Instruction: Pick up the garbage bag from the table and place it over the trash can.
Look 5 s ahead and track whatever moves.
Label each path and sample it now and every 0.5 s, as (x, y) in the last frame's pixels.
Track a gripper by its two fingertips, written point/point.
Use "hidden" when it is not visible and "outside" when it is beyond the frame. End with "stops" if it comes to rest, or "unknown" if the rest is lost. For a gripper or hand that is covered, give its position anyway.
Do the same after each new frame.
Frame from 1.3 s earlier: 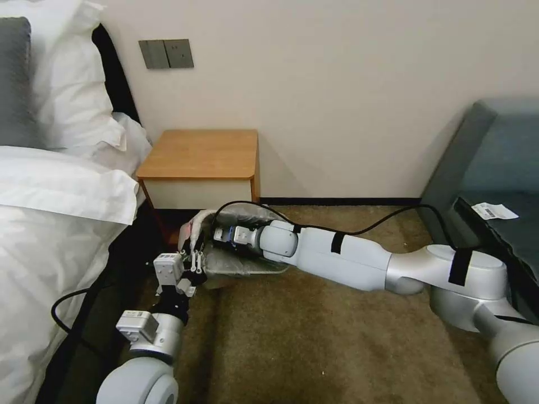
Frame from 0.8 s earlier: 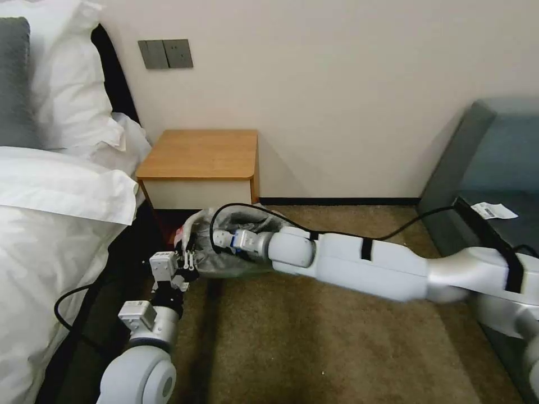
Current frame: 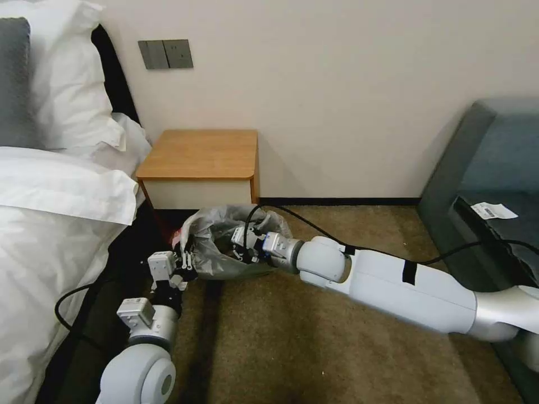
translucent gray garbage bag: (237, 242) (238, 245) (240, 247) (238, 249) (235, 250) (236, 253) (240, 257) (257, 271) (260, 282) stops
light green trash can: (239, 247) (241, 250) (243, 252) (240, 254) (238, 255) (239, 257) (242, 261) (258, 277) (260, 289) stops
robot's left gripper: (186, 236)/(191, 235) (197, 238)/(202, 237) (200, 239)/(205, 239) (187, 240)/(192, 240) (185, 243)/(189, 243) (180, 244)/(185, 243) (190, 254)/(195, 253) (211, 269)/(215, 268) (215, 280)/(218, 279) (210, 282)/(224, 278) (187, 266)/(219, 261)
robot's right gripper: (221, 240)/(221, 240) (226, 245)/(226, 245) (212, 244)/(212, 244) (211, 246)/(211, 246) (209, 248)/(209, 248) (207, 240)/(207, 240) (250, 207)/(250, 208) (302, 152)/(294, 158) (334, 172)/(307, 181) (336, 200)/(302, 206) (329, 233)/(295, 236)

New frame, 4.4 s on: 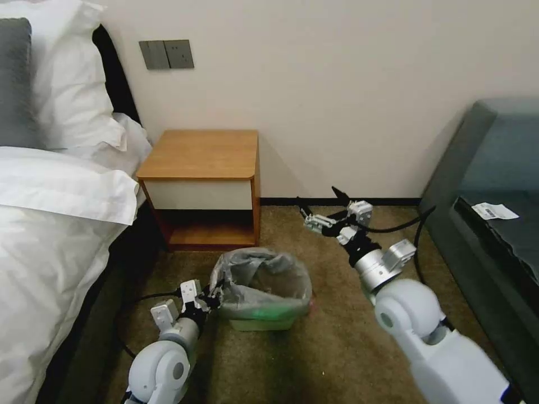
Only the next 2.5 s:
robot's left gripper: (212, 283)/(223, 279) (195, 272)/(223, 267) (182, 251)/(217, 249) (179, 247)/(214, 247) stops
robot's right gripper: (335, 192)/(300, 200) (331, 227)/(298, 231) (323, 242)/(290, 246) stops

